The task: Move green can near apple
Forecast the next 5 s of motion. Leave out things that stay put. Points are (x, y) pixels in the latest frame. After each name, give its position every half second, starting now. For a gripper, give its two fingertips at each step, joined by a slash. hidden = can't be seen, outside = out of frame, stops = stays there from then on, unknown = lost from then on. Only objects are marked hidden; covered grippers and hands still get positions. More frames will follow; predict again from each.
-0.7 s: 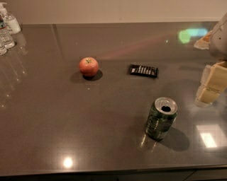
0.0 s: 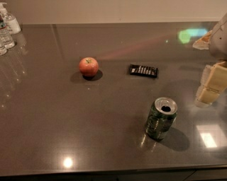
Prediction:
green soda can: (161, 118) (161, 118) (161, 118) (161, 118) (161, 118) (162, 122) (159, 115) (141, 89) (130, 77) (122, 73) (111, 72)
robot gripper: (193, 46)/(199, 105) (181, 56)/(195, 119) (168, 66)/(190, 133) (160, 79)/(181, 139) (152, 93)/(172, 145) (152, 105)/(163, 134) (151, 98)/(159, 124) (136, 73)/(138, 95) (128, 60)/(127, 81) (121, 56)/(118, 76) (109, 55)/(106, 73)

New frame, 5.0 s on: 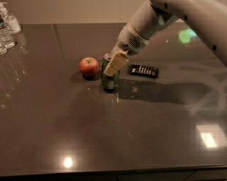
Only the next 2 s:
green soda can: (111, 72) (108, 70) (108, 68) (108, 68) (109, 67)
robot gripper: (109, 55)/(106, 73) (107, 54)/(103, 71) (107, 51)/(102, 71) (109, 49)/(104, 74) (110, 46)/(105, 76)

